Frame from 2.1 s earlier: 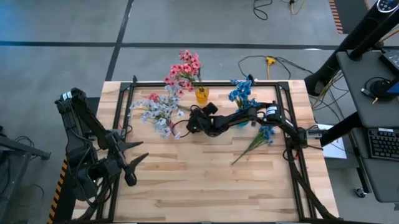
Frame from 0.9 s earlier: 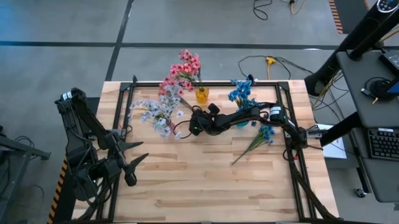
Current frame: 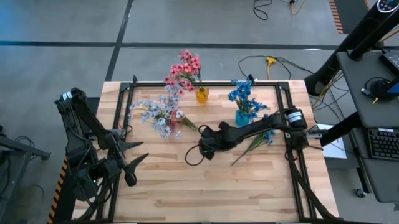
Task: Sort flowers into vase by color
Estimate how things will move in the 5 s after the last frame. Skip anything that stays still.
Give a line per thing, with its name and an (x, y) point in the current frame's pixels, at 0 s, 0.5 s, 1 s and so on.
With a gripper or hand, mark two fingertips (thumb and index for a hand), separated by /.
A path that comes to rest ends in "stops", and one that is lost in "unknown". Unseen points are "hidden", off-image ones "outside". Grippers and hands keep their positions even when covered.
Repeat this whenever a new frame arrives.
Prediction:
pink flower bunch: (185, 121) (186, 122) (186, 122) (186, 123) (186, 123) (191, 121) (199, 129) (202, 143) (204, 157) (214, 177) (214, 180)
robot's left gripper: (144, 143)/(148, 153) (144, 143)/(148, 153) (144, 143)/(148, 153) (144, 144)/(148, 153) (144, 144)/(148, 153) (147, 149)/(150, 159) (147, 151)/(151, 161) (168, 169)/(170, 181) (175, 178)/(175, 190) (188, 172)/(189, 183) (217, 170)/(216, 181)
robot's right gripper: (211, 139)/(211, 139) (210, 143)/(210, 143) (197, 141)/(199, 135) (193, 134)/(196, 128) (197, 132)/(198, 130) (204, 129)/(204, 129) (213, 139)/(213, 139) (221, 152)/(222, 152) (222, 164)/(222, 163) (225, 173)/(224, 173) (218, 173)/(218, 173)

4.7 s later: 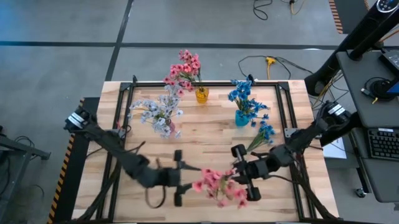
pink flower bunch: (220, 185) (210, 177) (209, 176) (206, 170) (220, 165) (227, 163) (226, 163) (225, 164) (225, 166) (224, 155) (215, 112)
robot's left gripper: (203, 170)/(204, 181) (221, 169)/(220, 179) (222, 172)/(222, 174) (219, 171)/(219, 171) (214, 165)/(214, 166) (211, 161)/(211, 162) (211, 161)/(211, 162) (212, 161)/(212, 162) (211, 158)/(212, 160) (202, 154)/(204, 166) (182, 141)/(183, 154)
robot's right gripper: (225, 178)/(225, 178) (215, 170)/(215, 170) (212, 171)/(212, 171) (209, 171)/(209, 168) (207, 169)/(206, 158) (216, 166)/(217, 154) (211, 168)/(212, 155) (205, 166)/(206, 155) (205, 163)/(205, 163) (209, 155)/(209, 155) (204, 113)/(204, 113)

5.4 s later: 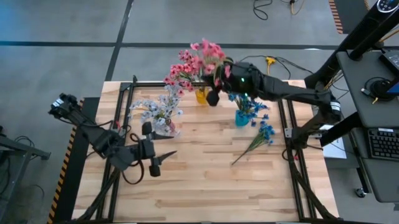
pink flower bunch: (209, 62) (213, 59) (214, 58) (211, 61) (209, 63) (207, 65) (206, 68) (207, 70) (208, 69) (205, 76) (207, 80)
robot's left gripper: (174, 138)/(176, 150) (154, 140)/(159, 152) (146, 140)/(152, 152) stops
robot's right gripper: (201, 78)/(201, 78) (204, 68)/(204, 68) (205, 69)/(205, 69) (203, 72)/(203, 72) (203, 72)/(203, 72) (202, 73)/(203, 71) (202, 76)/(205, 72) (202, 79)/(208, 73) (205, 80)/(211, 72) (205, 85)/(211, 76) (208, 86)/(214, 77)

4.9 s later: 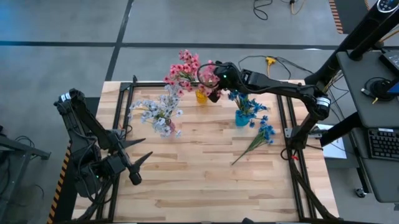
human hand: outside (46, 164)/(50, 171) (50, 95)/(61, 100) (14, 36)/(20, 39) outside outside outside outside outside outside outside
robot's left gripper: (146, 140)/(152, 151) (146, 139)/(153, 151) (146, 139)/(153, 151) (149, 137)/(155, 148) (175, 124)/(180, 136) (187, 98)/(193, 109) (189, 81)/(196, 94) (193, 77)/(200, 89) (193, 76)/(198, 85) (192, 75)/(193, 76) (189, 73)/(189, 73)

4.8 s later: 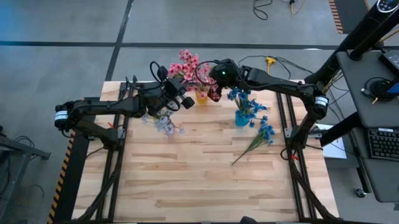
pink flower bunch: (202, 81) (210, 70) (200, 75) (200, 76) (201, 78) (205, 83) (211, 79) (218, 75) (209, 80) stops
white flower bunch: (161, 113) (161, 113) (161, 113) (160, 112) (158, 111) (158, 109) (158, 109) (158, 109) (158, 108) (158, 107) (160, 104)
human hand: outside outside outside outside outside (12, 34)/(20, 35) (21, 61)/(28, 62) (44, 152)/(54, 153) outside outside outside
robot's left gripper: (191, 75)/(191, 75) (189, 73)/(189, 73) (187, 76)/(188, 77) (184, 79)/(187, 83) (188, 94)/(191, 100) (195, 124)/(196, 130) (200, 122)/(203, 126) (199, 120)/(202, 125) (198, 112)/(201, 117) (206, 97)/(209, 101) (202, 82)/(206, 86)
robot's right gripper: (208, 85)/(214, 75) (211, 80)/(217, 71) (206, 82)/(212, 72) (211, 83)/(216, 74) (207, 87)/(211, 77) (208, 86)/(211, 75) (217, 69)/(224, 59) (224, 63)/(230, 54) (215, 69)/(220, 60) (212, 71)/(217, 62) (210, 78)/(214, 69)

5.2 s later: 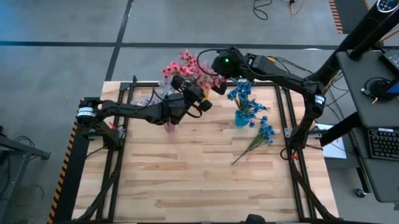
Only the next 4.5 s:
pink flower bunch: (208, 78) (207, 75) (207, 72) (208, 76) (209, 92) (218, 97) (226, 100) stops
robot's left gripper: (200, 77)/(204, 81) (197, 71)/(201, 75) (196, 71)/(200, 74) (193, 72)/(197, 76) (196, 79)/(199, 83) (193, 84)/(196, 89) (202, 102)/(204, 108) (207, 93)/(210, 102) (211, 88)/(214, 98) (215, 85)/(219, 95)
robot's right gripper: (212, 79)/(216, 68) (217, 73)/(222, 60) (212, 76)/(217, 63) (220, 68)/(225, 55) (225, 67)/(232, 54) (228, 72)/(236, 60) (225, 73)/(232, 60) (219, 75)/(225, 62) (216, 74)/(221, 61) (216, 74)/(221, 61)

